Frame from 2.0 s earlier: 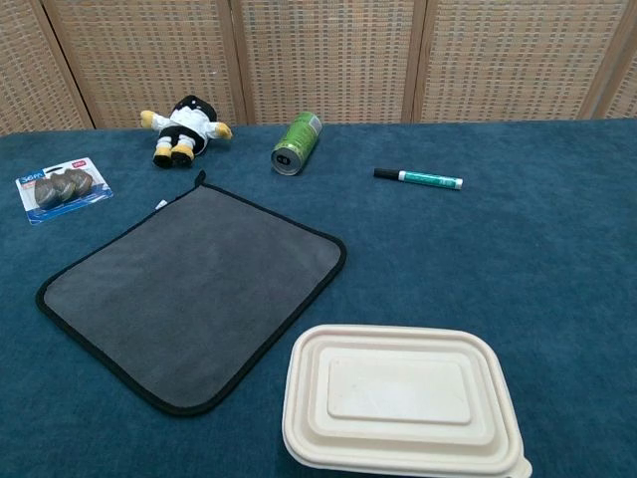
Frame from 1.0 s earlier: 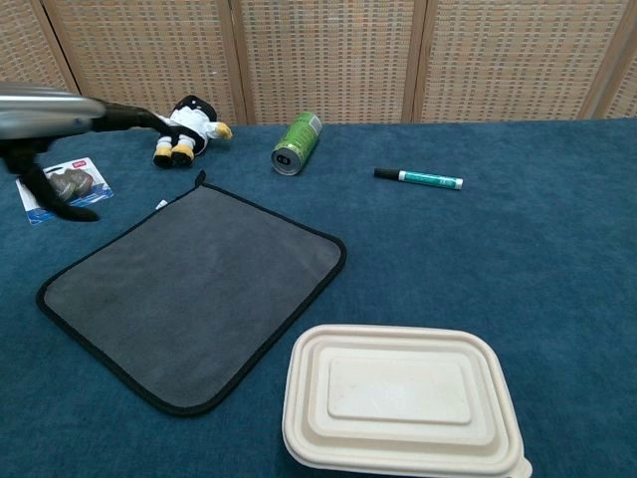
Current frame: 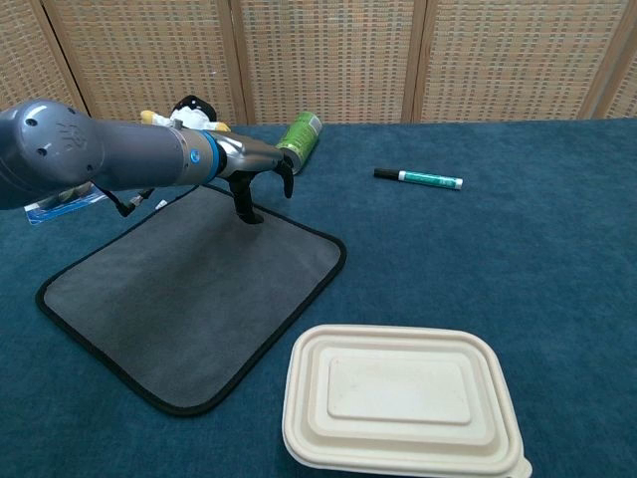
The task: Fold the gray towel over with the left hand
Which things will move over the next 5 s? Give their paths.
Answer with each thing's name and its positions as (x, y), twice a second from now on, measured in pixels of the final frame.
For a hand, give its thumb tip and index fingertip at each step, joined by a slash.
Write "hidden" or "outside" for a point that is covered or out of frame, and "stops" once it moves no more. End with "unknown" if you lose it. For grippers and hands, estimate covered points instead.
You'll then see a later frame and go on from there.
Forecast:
gray and green towel: (189, 292) (189, 292) (189, 292) (189, 292) (189, 291) (189, 290) (188, 288) (184, 292) (167, 310) (164, 315) (160, 317)
five-fingered robot hand: (262, 220)/(289, 197) (264, 223)/(283, 206) (264, 225)/(279, 208) (262, 222)/(272, 209) (262, 220)/(268, 209) (259, 218)/(263, 208) (251, 214)/(253, 204) (215, 233)/(215, 224) (155, 268)/(162, 257) (134, 303)/(138, 291) (106, 316)/(114, 303)

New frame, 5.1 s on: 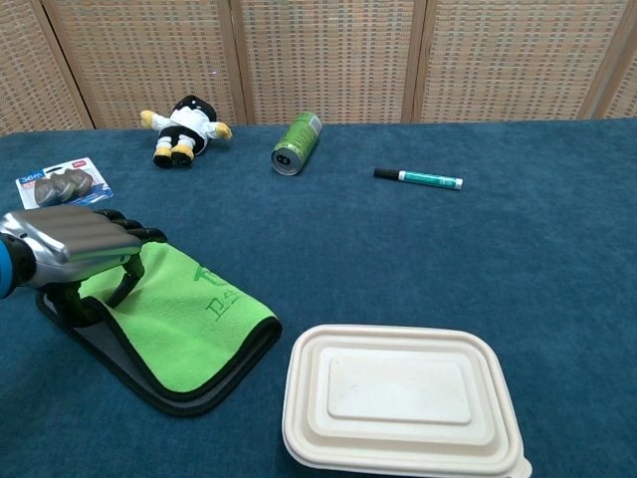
five-fingered robot hand: (101, 318)/(110, 305) (99, 331)/(106, 318) (91, 333)/(104, 321) (93, 332)/(130, 304) (81, 315)/(162, 230) (93, 275)/(154, 184) (122, 315)/(185, 222) (119, 338)/(185, 244) (112, 334)/(173, 240) (102, 316)/(158, 222) (87, 318)/(142, 224)

